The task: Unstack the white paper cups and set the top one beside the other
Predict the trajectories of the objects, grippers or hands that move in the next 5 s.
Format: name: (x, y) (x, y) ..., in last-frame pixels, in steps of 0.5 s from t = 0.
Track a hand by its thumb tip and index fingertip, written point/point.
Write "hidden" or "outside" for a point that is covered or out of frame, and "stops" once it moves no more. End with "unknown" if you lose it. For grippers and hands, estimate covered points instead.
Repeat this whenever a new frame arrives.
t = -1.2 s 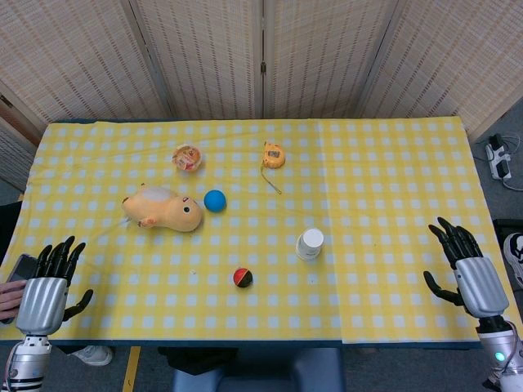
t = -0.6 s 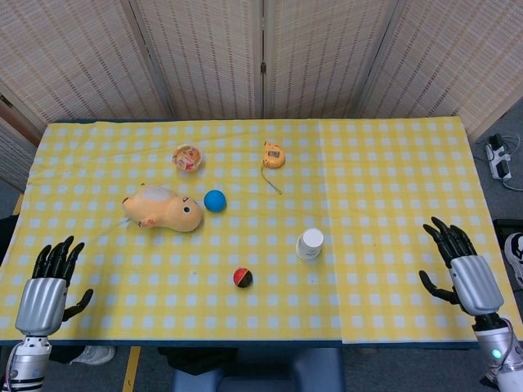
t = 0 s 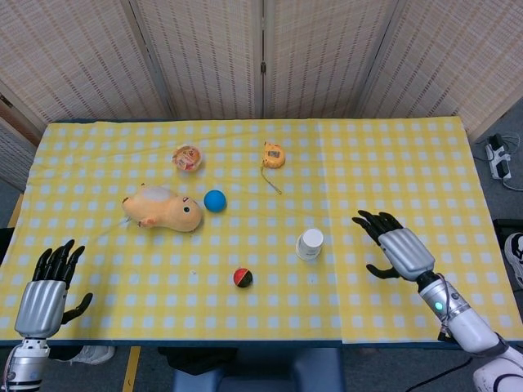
white paper cup: (310, 243) (310, 243) (310, 243) (310, 243) (310, 242) (310, 240) (318, 230) (338, 225) (346, 236) (338, 242) (334, 243)
right robot hand: (368, 266)/(353, 219) (339, 259)/(322, 220) (326, 256)/(309, 222) (319, 252)/(304, 224) (317, 249)/(304, 226) (317, 247)/(305, 225) (327, 239)/(315, 216) (349, 234)/(337, 210) (356, 243)/(346, 220) (348, 249)/(337, 227) (346, 250)/(334, 218)

